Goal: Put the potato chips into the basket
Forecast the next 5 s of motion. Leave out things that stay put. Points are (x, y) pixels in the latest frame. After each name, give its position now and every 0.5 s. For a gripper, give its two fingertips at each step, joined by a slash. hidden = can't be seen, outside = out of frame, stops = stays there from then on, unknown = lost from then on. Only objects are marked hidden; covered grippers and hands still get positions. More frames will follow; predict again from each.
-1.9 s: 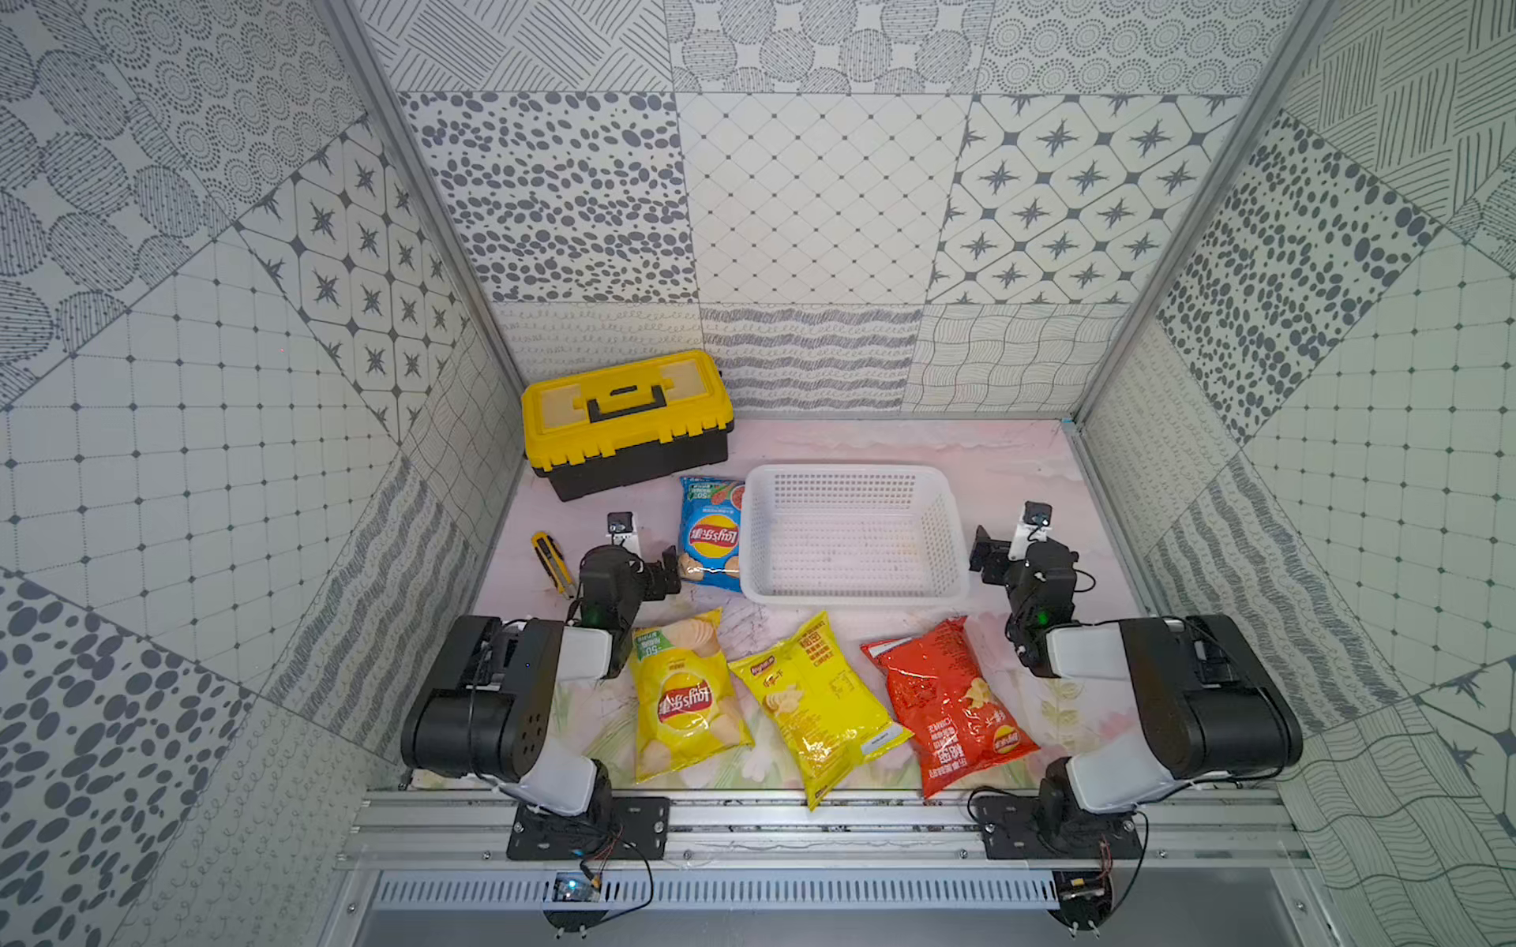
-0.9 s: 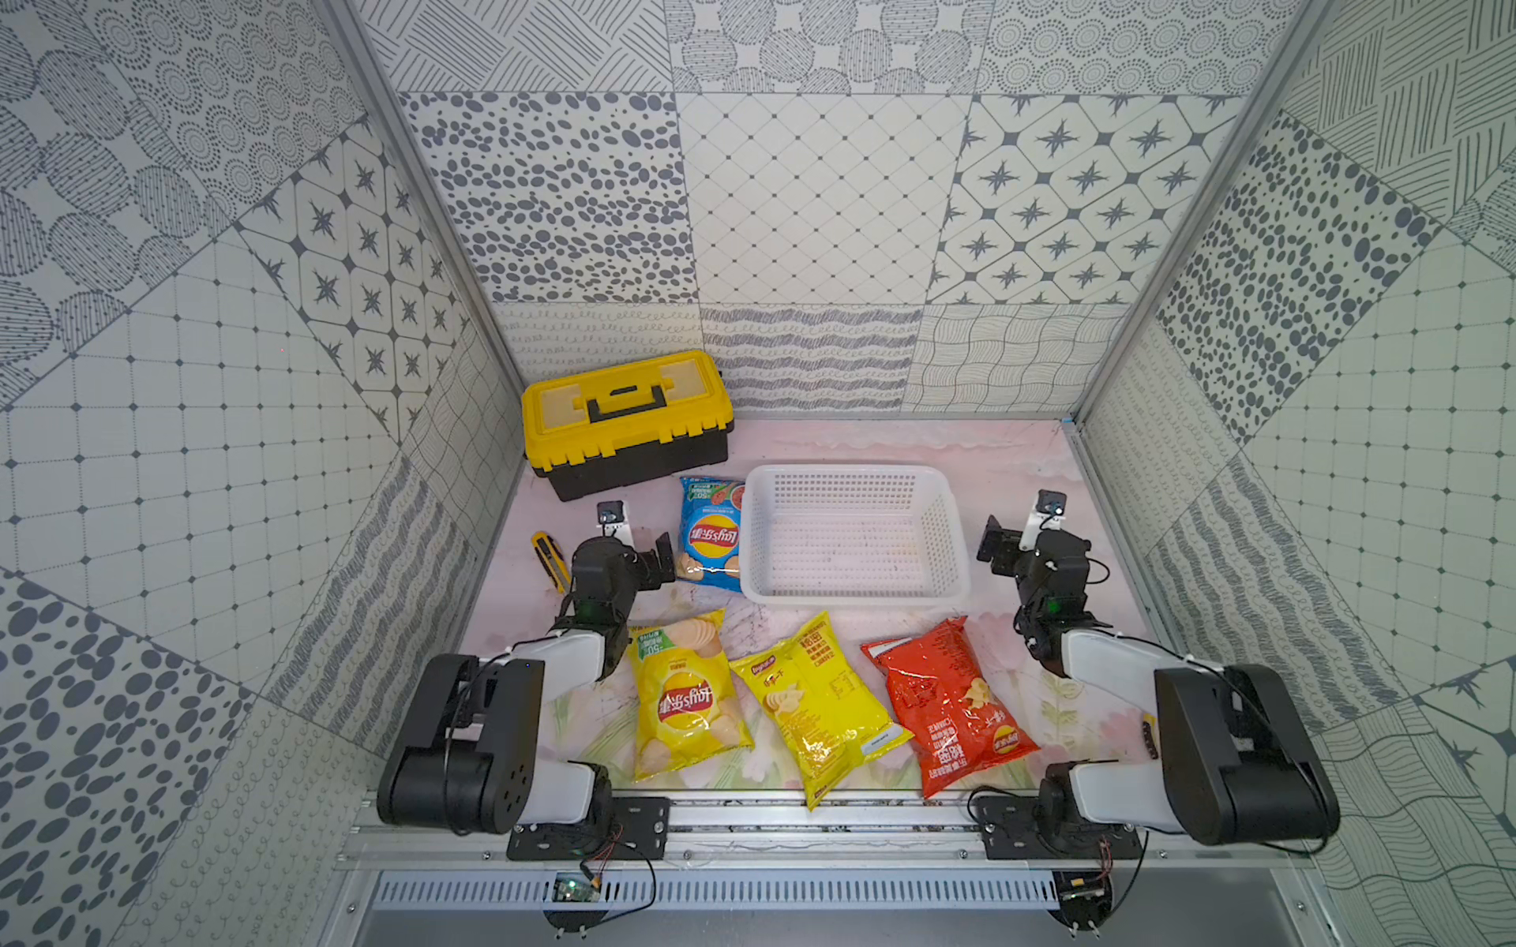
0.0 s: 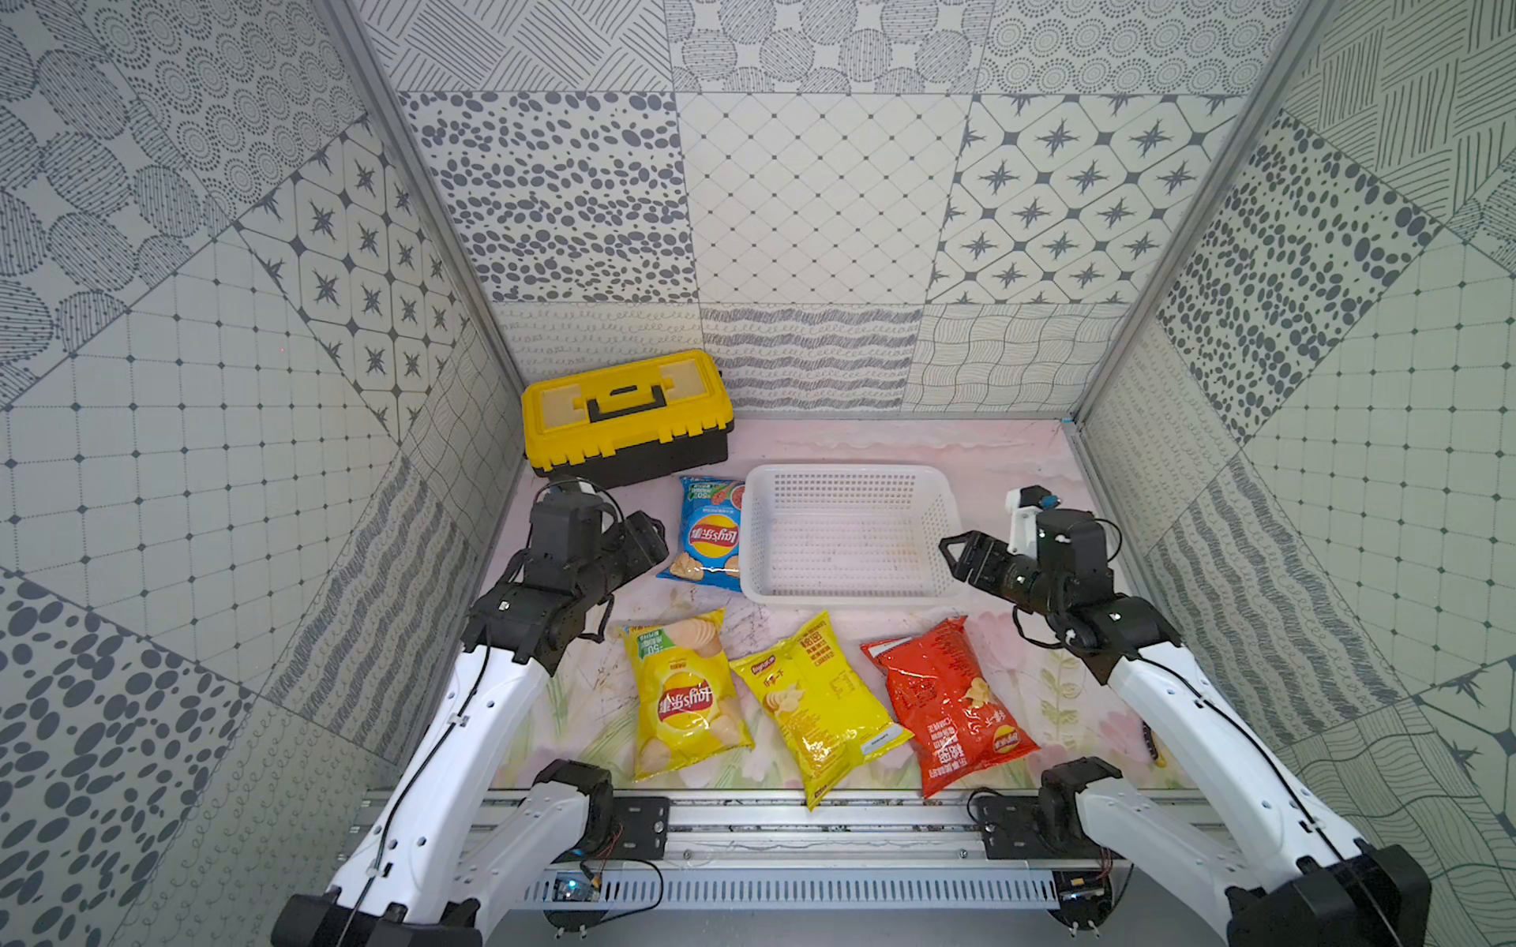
plain yellow chip bag: (820, 706) (820, 706) (820, 706) (820, 706) (820, 706) (820, 706) (820, 706) (831, 703) (803, 717) (836, 637) (895, 526)
robot's left gripper: (618, 552)/(659, 526) (703, 657)/(744, 640) (758, 747)/(793, 759) (786, 797)/(819, 827) (796, 787)/(829, 814) (798, 790)/(825, 811) (813, 801)/(813, 801) (826, 788)/(828, 788) (837, 756)/(838, 757) (872, 651)/(874, 651) (941, 510)/(942, 511)
robot's right gripper: (942, 543)/(977, 558) (893, 617)/(928, 622) (892, 648)/(929, 652) (905, 630)/(942, 636) (921, 622)/(957, 630) (936, 607)/(973, 616) (939, 603)/(977, 612) (938, 602)/(976, 611) (939, 593)/(982, 601) (947, 578)/(989, 588) (951, 584)/(987, 599)

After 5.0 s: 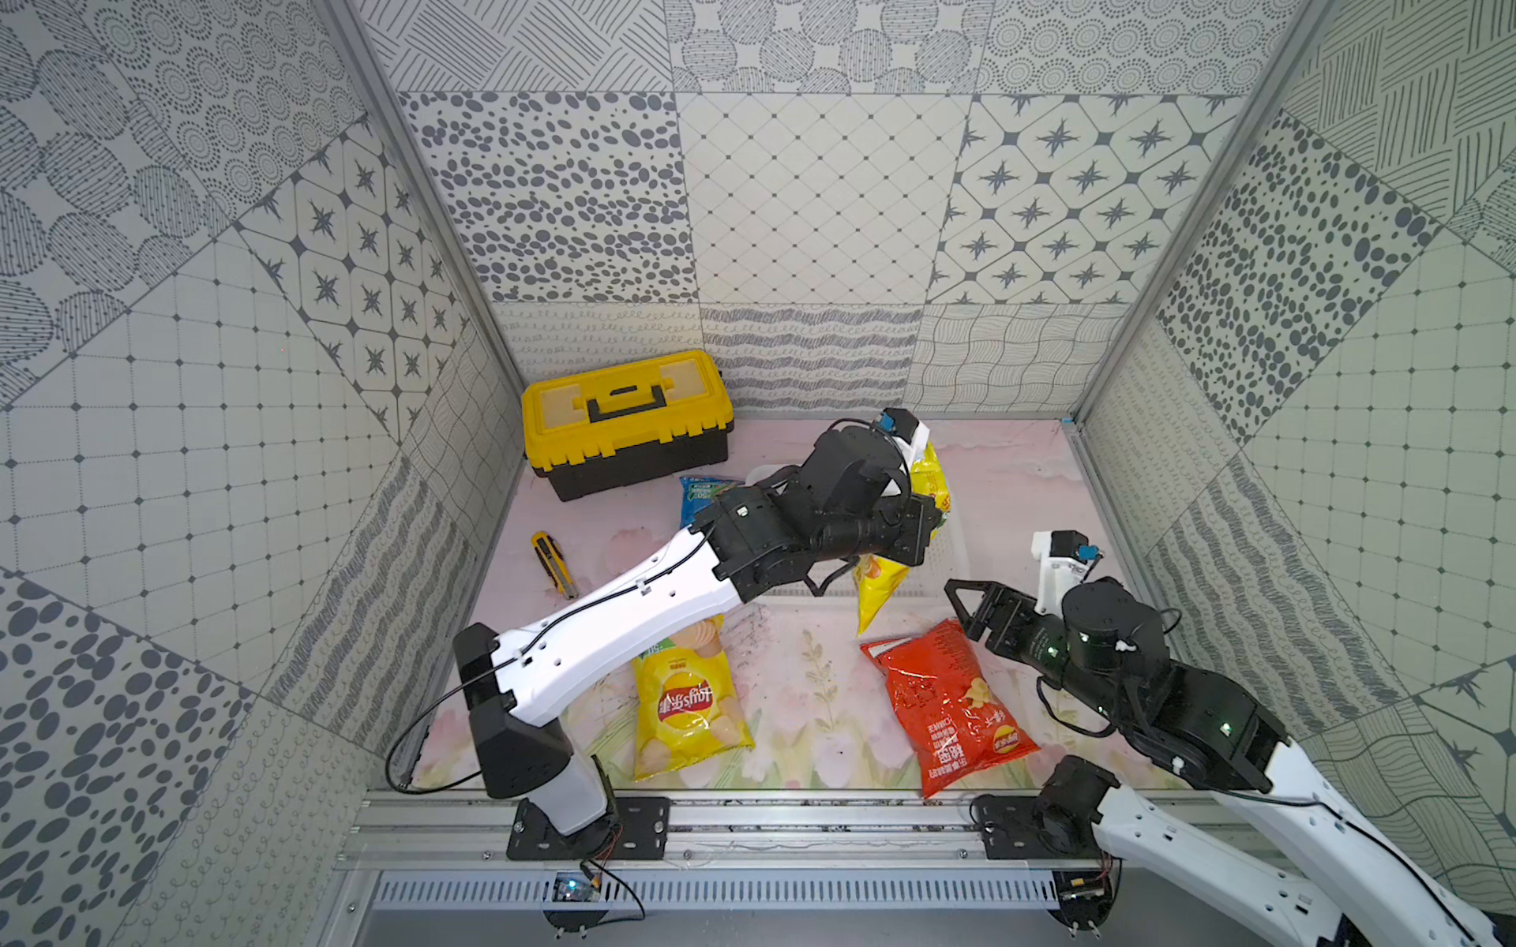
plain yellow chip bag: (893, 528) (926, 506) (942, 509) (941, 513) (939, 517) (937, 531) stops
robot's left gripper: (937, 516)/(938, 517) (968, 476)/(969, 476) (981, 482)/(982, 482) (978, 512)/(979, 512) (968, 510)/(995, 513) (955, 523)/(987, 528) (940, 536)/(973, 542) (833, 576)/(869, 581) (838, 688)/(872, 686) (846, 681)/(877, 671) (861, 659)/(885, 647)
robot's right gripper: (949, 583)/(985, 598) (965, 589)/(998, 604) (972, 595)/(1007, 611) (974, 591)/(1011, 608) (982, 583)/(1021, 599) (1000, 561)/(1043, 578) (991, 560)/(1038, 575) (934, 553)/(987, 560) (933, 548)/(983, 557) (943, 548)/(988, 558) (948, 548)/(992, 558)

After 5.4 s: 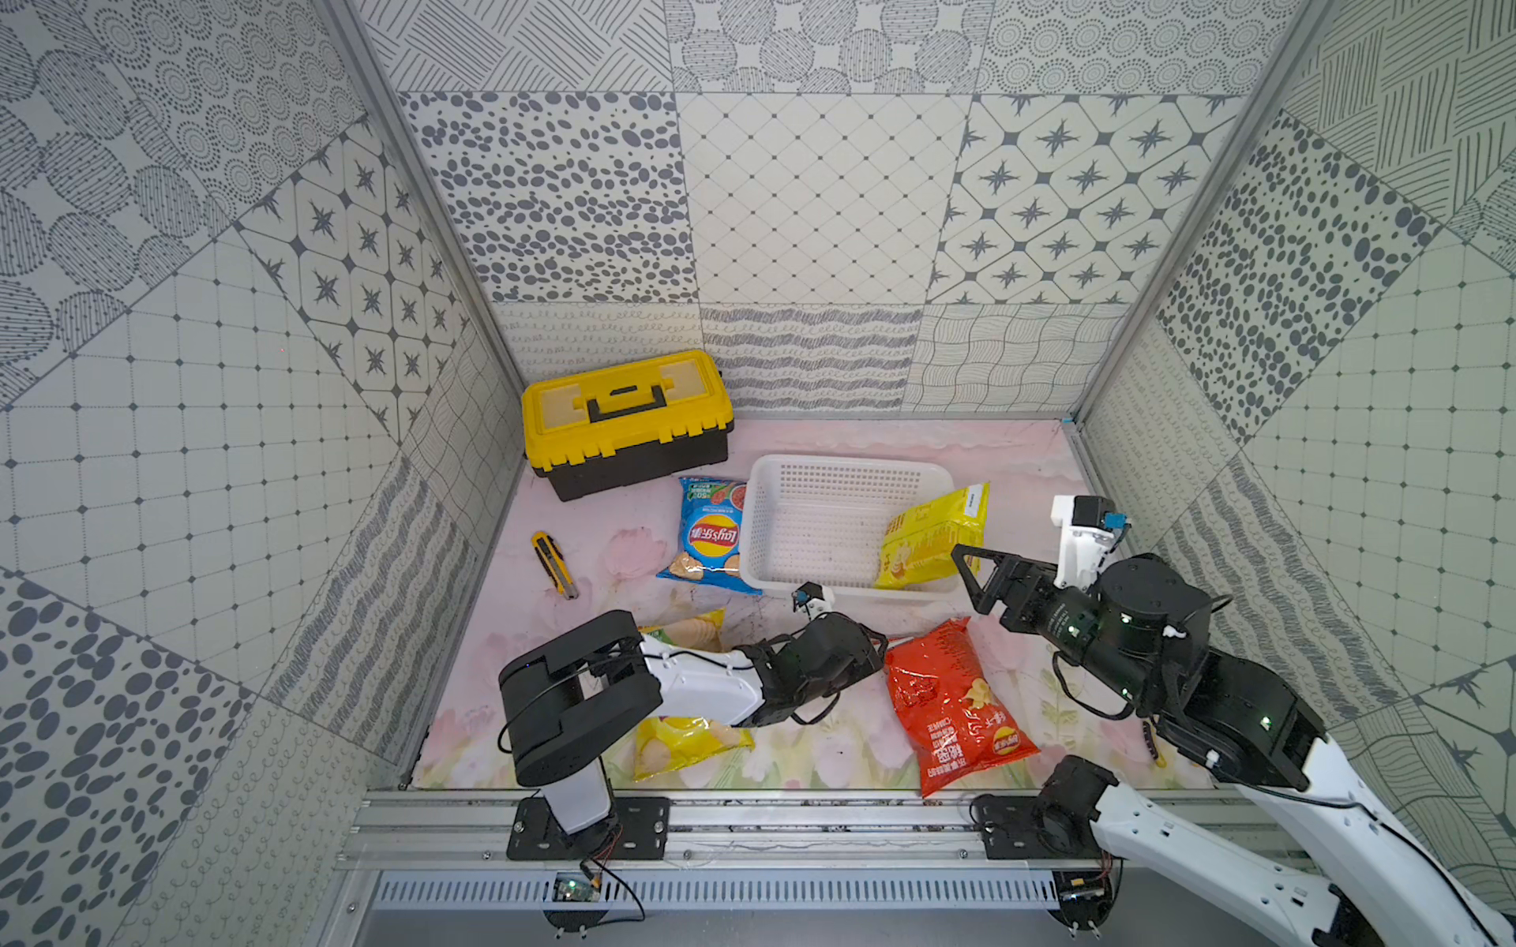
red chip bag: (952, 703) (952, 703) (952, 705) (947, 714) (894, 693) (848, 639) (820, 569) (810, 515) (821, 492) (843, 483) (842, 491)
robot's left gripper: (868, 651)/(887, 640) (868, 660)/(889, 647) (873, 659)/(887, 648) (883, 654)/(883, 654) (875, 642)/(875, 642) (813, 579)/(813, 578) (792, 502)/(792, 502) (806, 453)/(806, 453) (821, 429)/(821, 429) (832, 426)/(832, 426) (833, 438)/(833, 438)
robot's right gripper: (953, 547)/(997, 558) (954, 547)/(998, 558) (953, 553)/(996, 563) (955, 557)/(998, 566) (957, 556)/(1000, 565) (951, 541)/(994, 549) (938, 513)/(982, 525) (932, 458)/(965, 490) (941, 450)/(964, 488) (938, 424)/(945, 465) (928, 422)/(934, 460)

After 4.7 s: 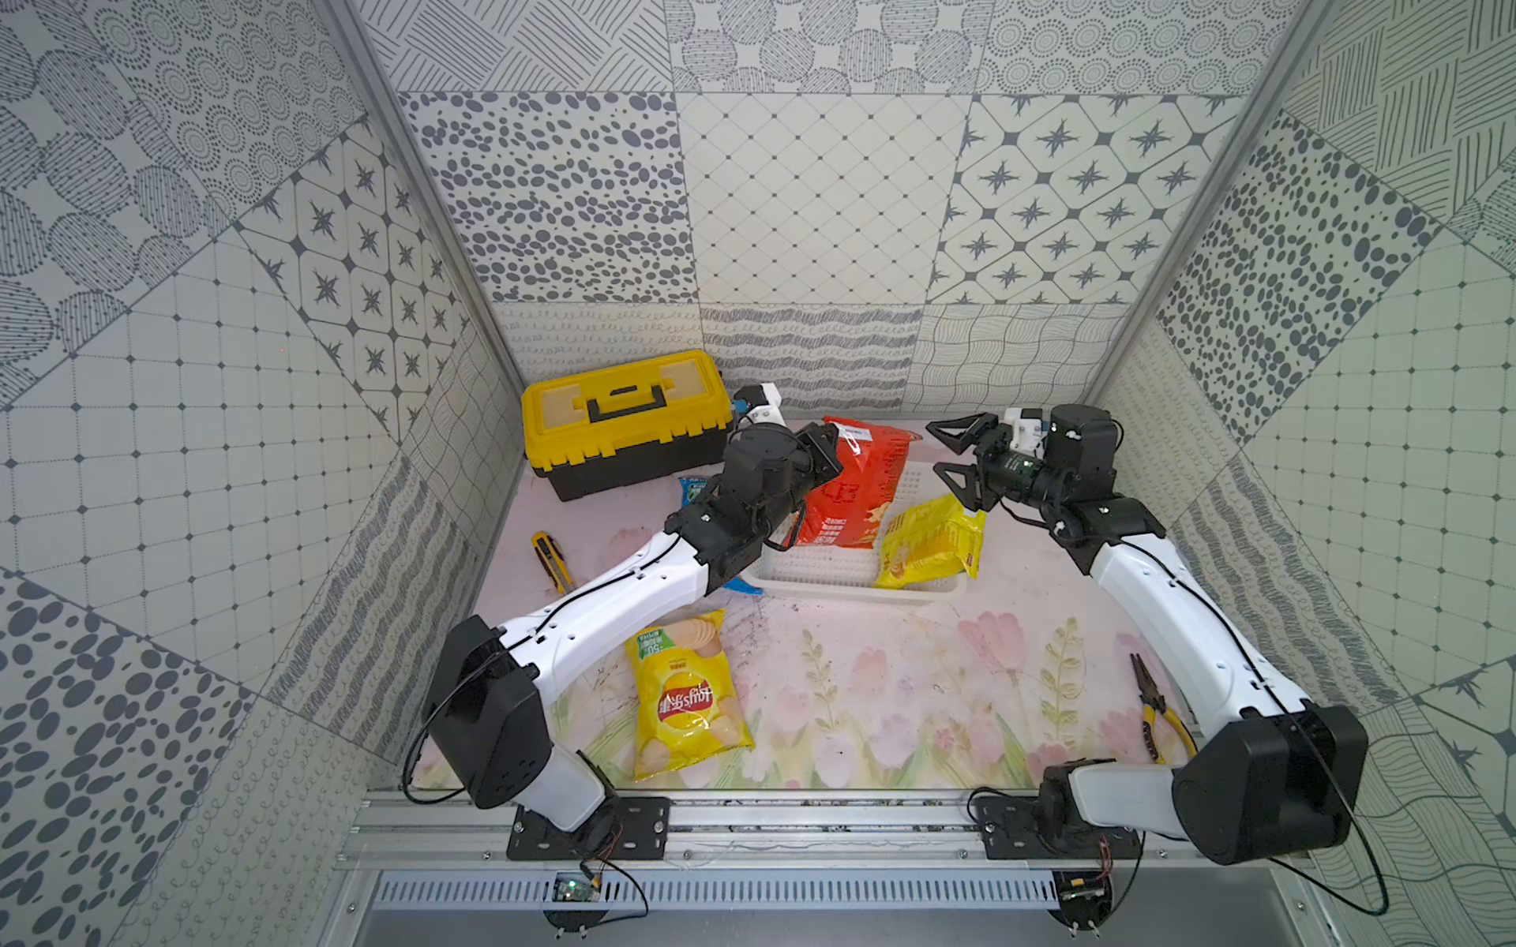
red chip bag: (850, 483) (836, 497) (843, 502) (850, 500) (848, 497) (863, 501) (876, 521) (873, 533) (870, 546) stops
robot's left gripper: (834, 427)/(834, 427) (831, 444)/(831, 443) (831, 447)/(831, 447) (833, 444)/(833, 444) (840, 444)/(840, 444) (860, 452)/(860, 452) (876, 490)/(876, 489) (880, 513)/(888, 503) (891, 543)/(912, 525) (838, 483)/(853, 474) (803, 518)/(816, 513)
robot's right gripper: (930, 426)/(936, 466) (924, 420)/(930, 456) (922, 423)/(928, 457) (911, 428)/(918, 462) (963, 414)/(964, 450) (960, 439)/(961, 475) (961, 438)/(962, 474) (961, 437)/(962, 473) (960, 437)/(961, 475) (938, 438)/(948, 473) (889, 486)/(917, 517)

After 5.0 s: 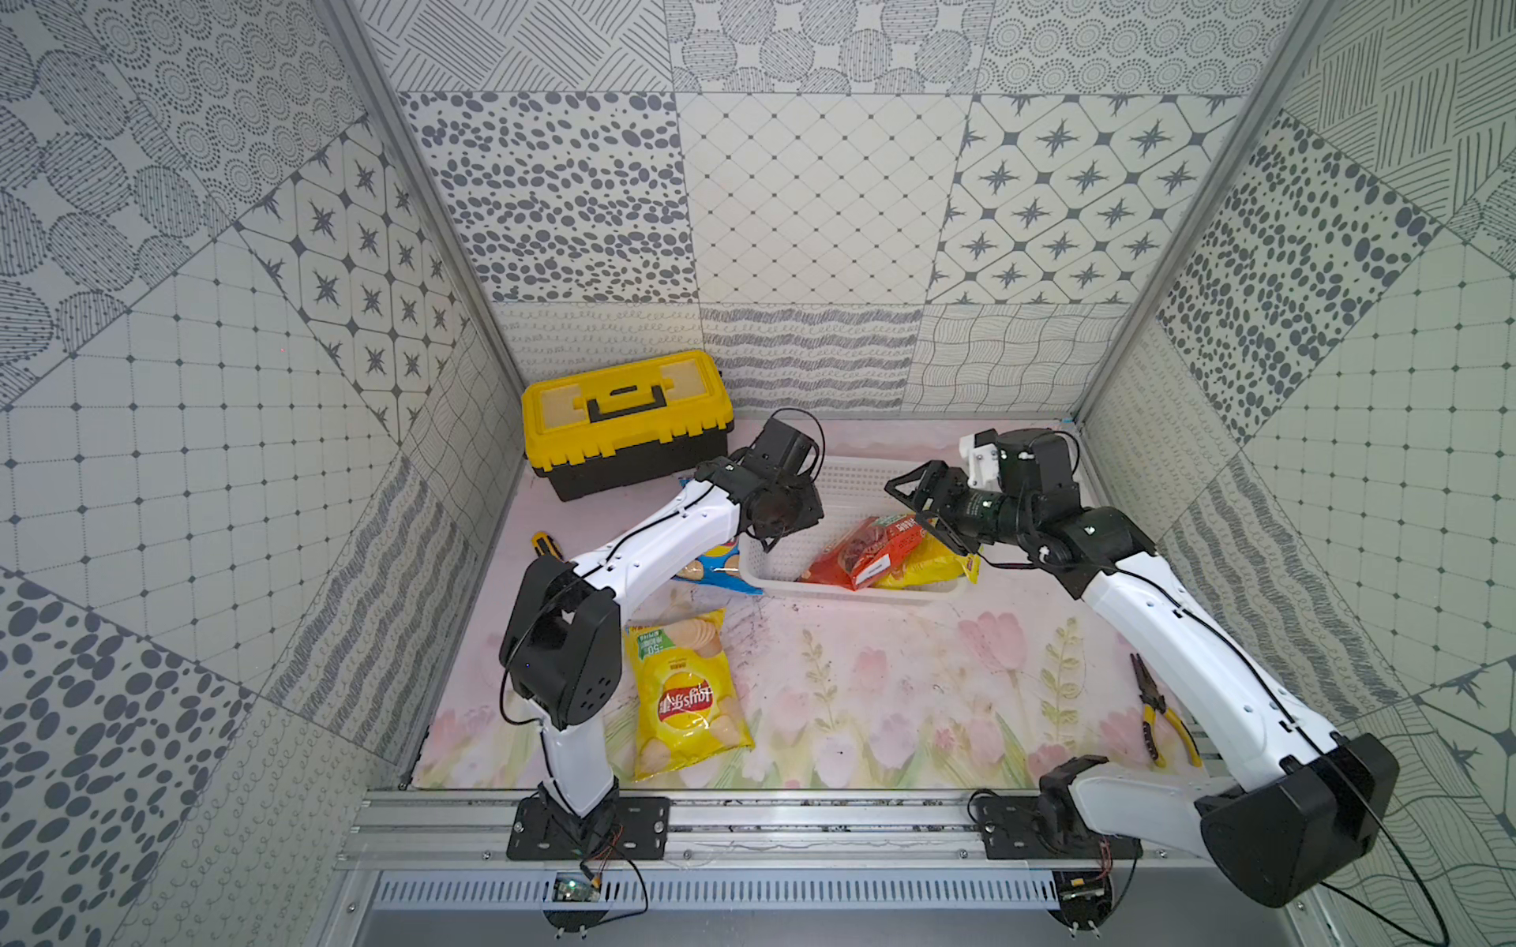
robot's left gripper: (803, 518)/(816, 513) (810, 550)/(821, 546) (815, 559)/(826, 555) (818, 562)/(827, 558) (823, 559)/(832, 556) (836, 553)/(845, 549) (848, 552)/(857, 548) (847, 557)/(861, 550) (830, 539)/(851, 529) (781, 534)/(805, 524) (644, 616)/(665, 595)
robot's right gripper: (889, 486)/(917, 517) (866, 520)/(909, 555) (866, 529)/(909, 565) (856, 529)/(899, 565) (867, 498)/(906, 536) (862, 476)/(901, 513) (878, 464)/(914, 503) (883, 439)/(918, 479) (867, 435)/(906, 470) (857, 449)/(898, 477) (773, 515)/(820, 526)

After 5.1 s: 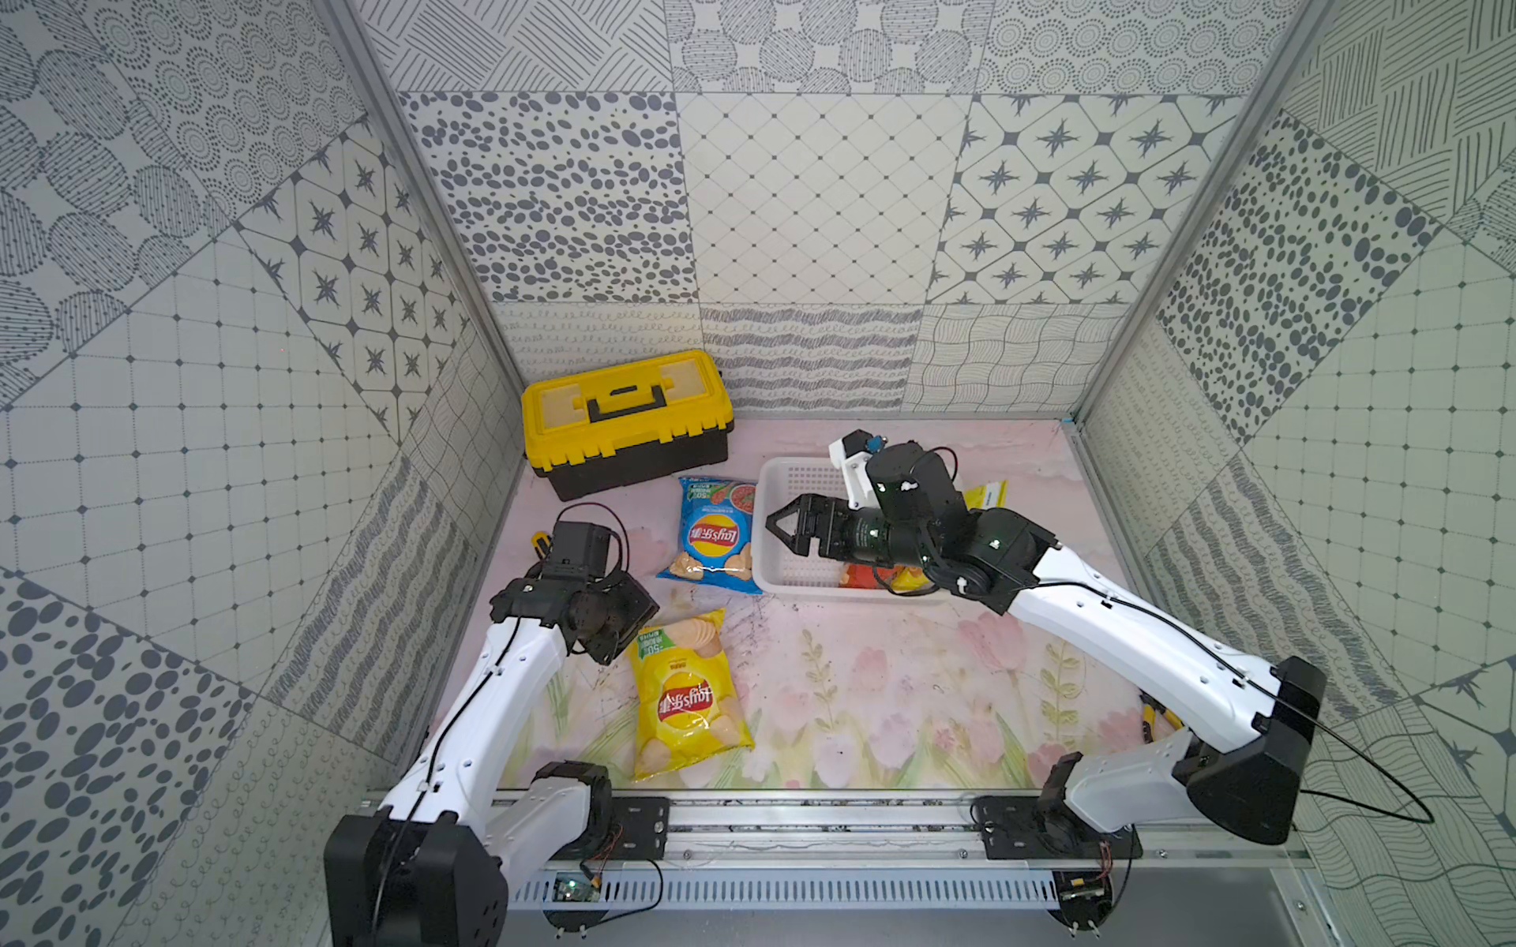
yellow Lay's bag with red logo: (685, 694) (685, 694) (685, 694) (685, 693) (685, 692) (680, 682) (655, 634) (668, 581) (743, 516) (805, 481) (827, 478)
robot's left gripper: (634, 631)/(655, 608) (608, 656)/(624, 625) (610, 639)/(623, 615) (615, 635)/(625, 615) (622, 628)/(625, 621) (622, 609)/(623, 609) (616, 559)/(616, 559) (644, 503)/(644, 503) (736, 430)/(736, 430) (818, 398)/(818, 397) (859, 409)/(860, 409)
robot's right gripper: (770, 520)/(818, 529) (768, 522)/(816, 530) (768, 524)/(815, 533) (767, 522)/(814, 531) (766, 524)/(813, 533) (766, 524)/(813, 534) (764, 522)/(810, 530) (812, 480)/(851, 497) (851, 460)/(887, 480) (900, 466)/(934, 485) (907, 514)/(949, 531)

